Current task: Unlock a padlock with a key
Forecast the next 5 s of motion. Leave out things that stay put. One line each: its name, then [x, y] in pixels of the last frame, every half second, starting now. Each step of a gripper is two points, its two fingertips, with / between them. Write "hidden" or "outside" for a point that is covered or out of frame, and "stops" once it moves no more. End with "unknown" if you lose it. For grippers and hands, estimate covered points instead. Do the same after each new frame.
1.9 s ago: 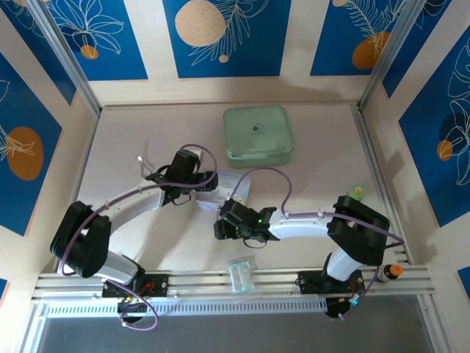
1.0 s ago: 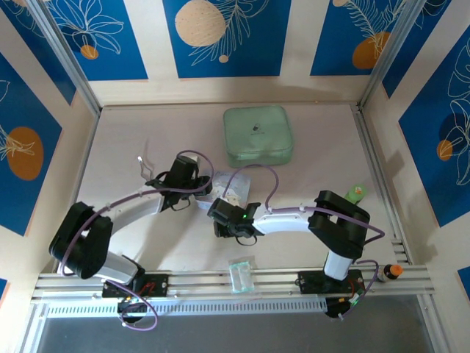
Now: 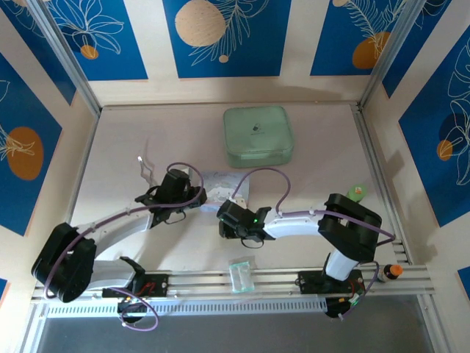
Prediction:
lavender tin box: [224, 193] [227, 194] [228, 194] [228, 194] [230, 193] [231, 193] [233, 193] [236, 193] [235, 192] [233, 189] [231, 188]
small brass padlock: hidden hidden hidden hidden hidden hidden hidden [243, 224] [243, 219] [245, 211] [248, 210]
small silver key: hidden hidden [236, 239] [236, 238] [236, 238] [238, 236] [240, 236] [241, 235] [239, 230] [242, 218] [245, 217]
left gripper: [182, 189]/[198, 193] [184, 188]/[201, 193] [220, 196]/[231, 208] [223, 198]/[232, 208] [226, 197]/[234, 207] [227, 196]/[236, 206] [230, 196]/[238, 205] [233, 196]/[241, 204] [234, 194]/[242, 204] [233, 192]/[242, 201] [231, 191]/[240, 200]
right gripper: [222, 224]/[223, 219] [228, 224]/[229, 220] [234, 227]/[236, 222] [234, 227]/[236, 221] [235, 227]/[237, 221] [237, 227]/[239, 221] [239, 227]/[241, 222] [240, 227]/[243, 222] [239, 223]/[242, 218] [242, 215]/[245, 210] [246, 214]/[249, 209]

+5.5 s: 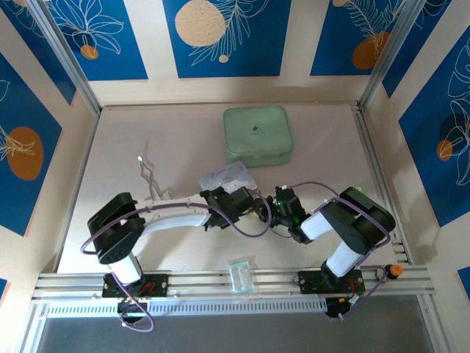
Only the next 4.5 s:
lavender tin box: [228, 187] [223, 185] stops
small brass padlock: [251, 209] [253, 207] [265, 208] [268, 209] [272, 211] [276, 213] stops
small silver key: [248, 216] [249, 215] [263, 216] [266, 218] [271, 221] [276, 223] stops
left gripper: [230, 190]/[239, 199] [224, 185]/[235, 195] [217, 180]/[233, 193] [211, 178]/[228, 193] [206, 177]/[225, 193] [193, 176]/[217, 191] [169, 172]/[202, 184] [146, 170]/[185, 178] [129, 172]/[166, 173] [129, 169]/[165, 169]
right gripper: [250, 213]/[253, 208] [249, 210]/[253, 207] [261, 210]/[267, 210] [263, 211]/[271, 212] [267, 213]/[277, 214] [272, 209]/[287, 210] [276, 195]/[297, 196] [284, 182]/[311, 183] [301, 173]/[336, 176] [300, 167]/[335, 172]

